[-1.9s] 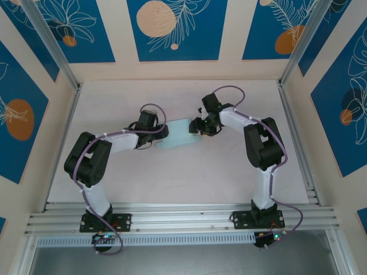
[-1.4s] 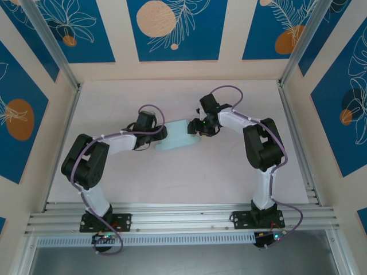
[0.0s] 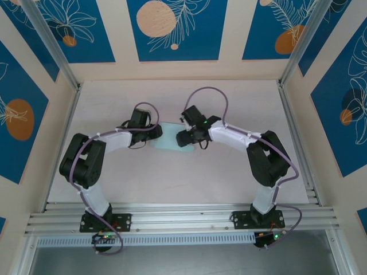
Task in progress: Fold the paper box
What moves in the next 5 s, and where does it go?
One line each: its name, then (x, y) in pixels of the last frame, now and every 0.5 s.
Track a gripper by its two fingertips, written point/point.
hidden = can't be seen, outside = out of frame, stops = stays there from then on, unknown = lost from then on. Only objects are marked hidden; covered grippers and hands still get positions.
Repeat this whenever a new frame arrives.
light blue paper box: (173, 137) (171, 137) (167, 136) (162, 134) (161, 135) (161, 137) (163, 141) (165, 144) stops
robot's left gripper: (152, 133)/(159, 131) (153, 131)/(161, 128) (138, 136)/(148, 132) (136, 135)/(147, 129) (124, 133)/(136, 126) (114, 131)/(126, 124) (114, 131)/(126, 123) (132, 124)/(142, 125) (141, 119)/(146, 126) (143, 126)/(147, 132) (149, 130)/(150, 132)
robot's right gripper: (182, 140)/(195, 136) (170, 152)/(178, 139) (171, 148)/(174, 139) (167, 145)/(169, 139) (164, 139)/(164, 138) (160, 137)/(160, 136) (171, 130)/(171, 130) (171, 140)/(171, 140) stops

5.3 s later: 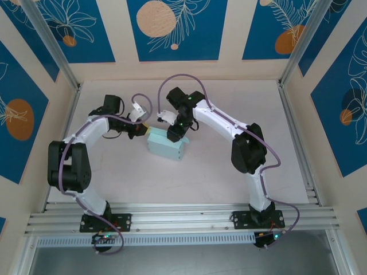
robot's right gripper: (172, 139)/(174, 136) (177, 125)/(184, 120) (184, 137)/(191, 133) (181, 142)/(184, 140) (185, 140)/(187, 139) (184, 136)/(188, 135) (185, 134)/(192, 132) (188, 133)/(191, 132) (186, 134)/(190, 133) stops

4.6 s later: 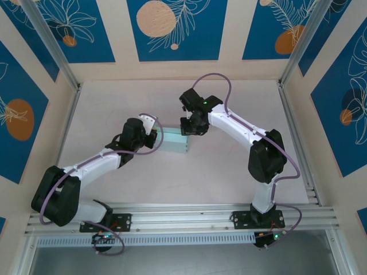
robot's right gripper: (184, 133)/(188, 133) (184, 133)/(188, 133) (184, 132)/(187, 132) (187, 137)/(188, 137) (188, 136)/(188, 136) (187, 131)/(187, 131) (186, 132)/(187, 132) (185, 132)/(185, 132) (184, 132)/(184, 132) (183, 130)/(183, 130) (181, 130)/(181, 130)

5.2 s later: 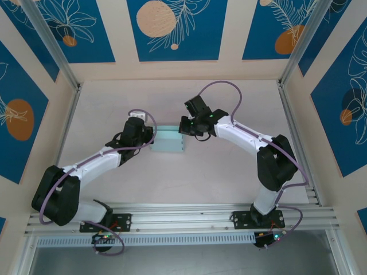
light blue paper box: (167, 139) (167, 139) (167, 141) (167, 147) (170, 150) (167, 148) (163, 149) stops
robot's left gripper: (151, 130)/(151, 130) (151, 130)/(151, 130) (151, 130)/(151, 130) (151, 136)/(151, 136) (150, 139)/(153, 139) (147, 138)/(160, 140) (139, 131)/(157, 132) (140, 138)/(155, 137) (142, 142)/(155, 141) (144, 140)/(154, 138) (145, 140)/(155, 139)
robot's right gripper: (181, 130)/(181, 130) (183, 131)/(183, 131) (183, 133)/(183, 133) (183, 137)/(183, 137) (184, 139)/(184, 139) (182, 136)/(182, 136) (179, 136)/(180, 136) (176, 138)/(177, 138) (175, 141)/(180, 139) (174, 145)/(184, 140) (176, 127)/(188, 127)

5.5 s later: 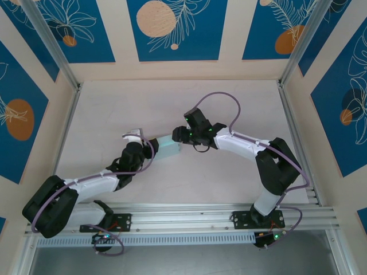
light blue paper box: (163, 147) (163, 147) (163, 148) (163, 147) (164, 147) (168, 149) (167, 148) (167, 148) (173, 146) (177, 143) (179, 142)
robot's left gripper: (144, 141)/(155, 140) (141, 145)/(155, 143) (136, 146)/(147, 141) (142, 150)/(146, 148) (146, 147)/(146, 147) (151, 152)/(152, 152) (147, 174)/(148, 174) (144, 159)/(153, 156) (154, 150)/(162, 147) (161, 142)/(168, 139) (125, 127)/(143, 123)
robot's right gripper: (175, 136)/(185, 137) (175, 137)/(180, 138) (175, 137)/(180, 137) (175, 137)/(180, 137) (177, 136)/(180, 137) (183, 144)/(187, 144) (194, 166)/(198, 166) (188, 153)/(197, 153) (184, 149)/(193, 150) (191, 139)/(199, 141) (208, 124)/(228, 126)

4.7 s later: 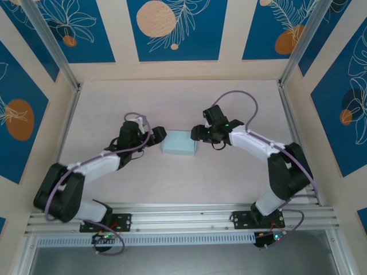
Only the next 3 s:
robot's left gripper: (153, 136)/(164, 131) (114, 133)/(135, 131) (100, 139)/(122, 137) (111, 135)/(131, 137) (111, 130)/(131, 132) stops
robot's right gripper: (195, 135)/(206, 136) (219, 129)/(240, 130) (236, 130)/(256, 132) (239, 133)/(258, 136) (234, 129)/(253, 129) (231, 128)/(249, 128) (236, 125)/(256, 127)

